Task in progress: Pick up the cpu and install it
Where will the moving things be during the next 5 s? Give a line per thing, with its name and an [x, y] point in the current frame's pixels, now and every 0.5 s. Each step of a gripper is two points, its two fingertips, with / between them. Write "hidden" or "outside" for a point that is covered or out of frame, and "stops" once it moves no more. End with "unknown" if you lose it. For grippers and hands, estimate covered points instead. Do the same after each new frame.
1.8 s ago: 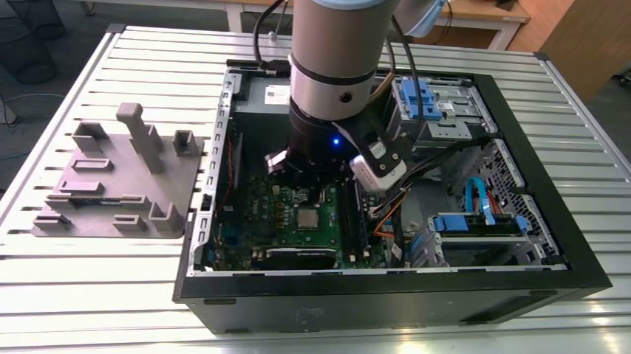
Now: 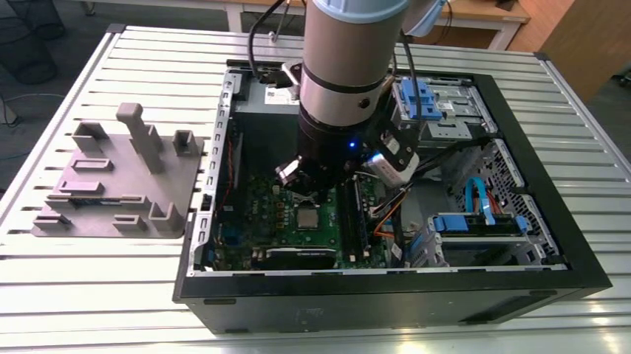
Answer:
gripper: [322, 201]/[321, 201] [321, 202]/[321, 202] [321, 202]/[321, 202] [321, 203]/[321, 203] [321, 203]/[321, 203] [321, 201]/[321, 201] [321, 192]/[321, 192] [319, 193]/[319, 193] [327, 193]/[327, 193] [335, 191]/[335, 191] [341, 182]/[340, 182]

